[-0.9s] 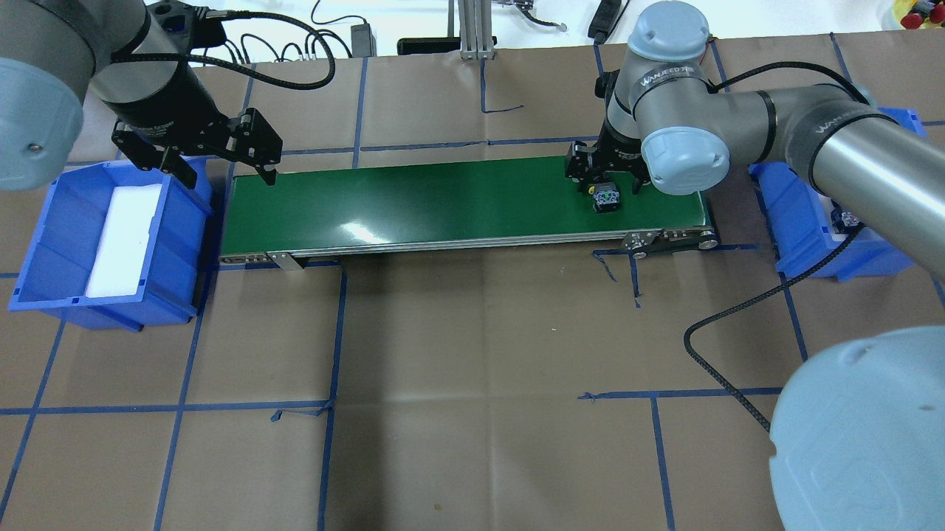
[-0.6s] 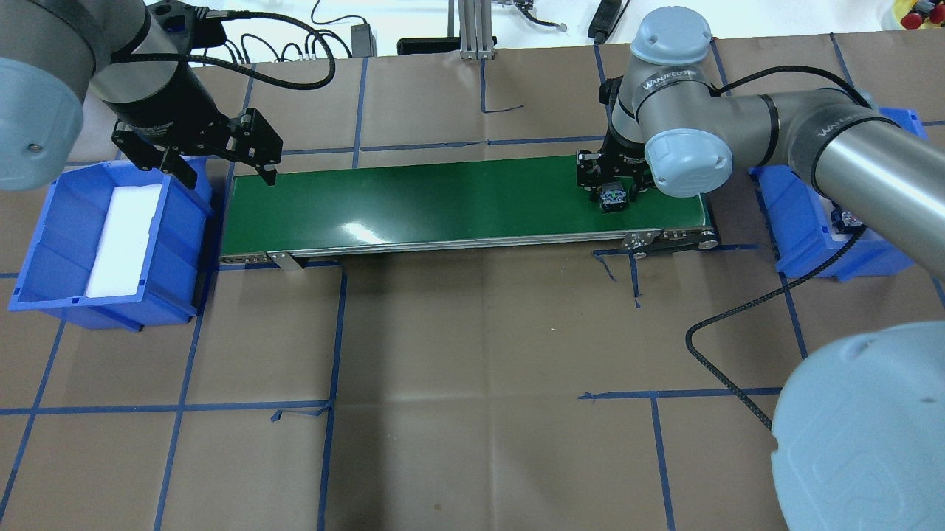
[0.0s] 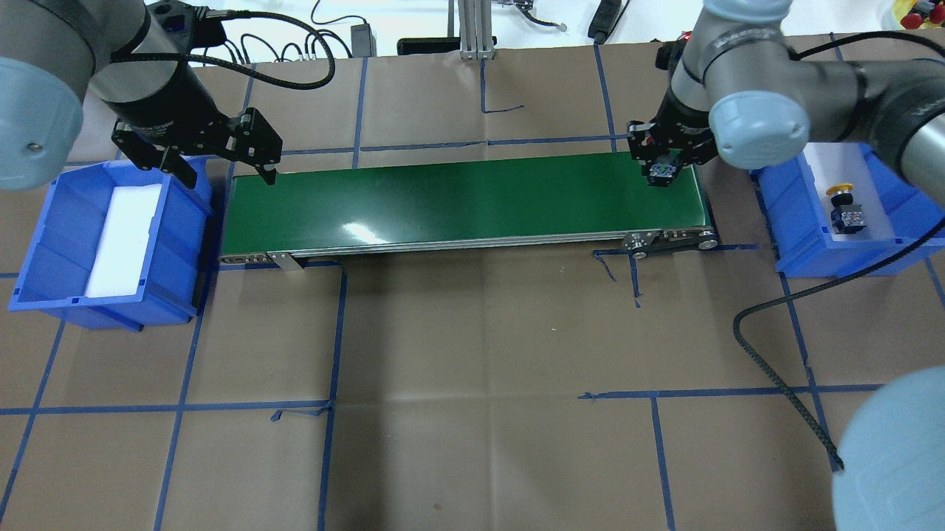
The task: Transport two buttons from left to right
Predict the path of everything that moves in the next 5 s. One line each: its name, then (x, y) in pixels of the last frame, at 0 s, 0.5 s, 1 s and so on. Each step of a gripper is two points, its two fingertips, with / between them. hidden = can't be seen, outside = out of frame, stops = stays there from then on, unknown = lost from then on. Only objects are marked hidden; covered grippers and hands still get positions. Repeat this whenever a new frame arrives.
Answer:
red-capped push button: (663, 170) (744, 135) (786, 142) (828, 150) (837, 154) (833, 156) (824, 155) stops
robot's right gripper: (648, 169)/(673, 171) (766, 134)/(794, 133) (848, 148)/(875, 145) (835, 154)/(860, 152) (826, 156)/(849, 154) (818, 158)/(842, 156) (801, 140)/(851, 138) (827, 114)/(885, 111) (816, 64)/(888, 63) (686, 68)/(768, 70) (648, 109)/(732, 112)

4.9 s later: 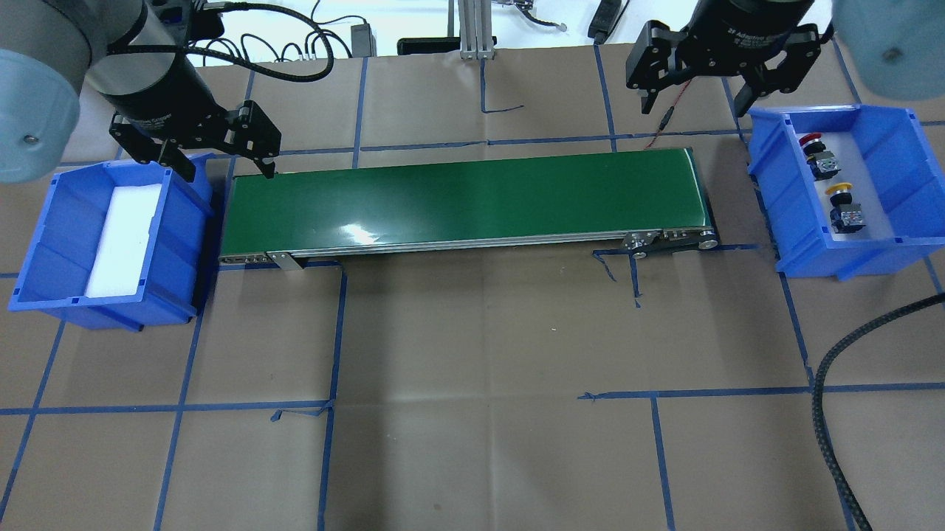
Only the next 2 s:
robot's right gripper: (649, 106)/(734, 109) (644, 122)/(726, 126) stops

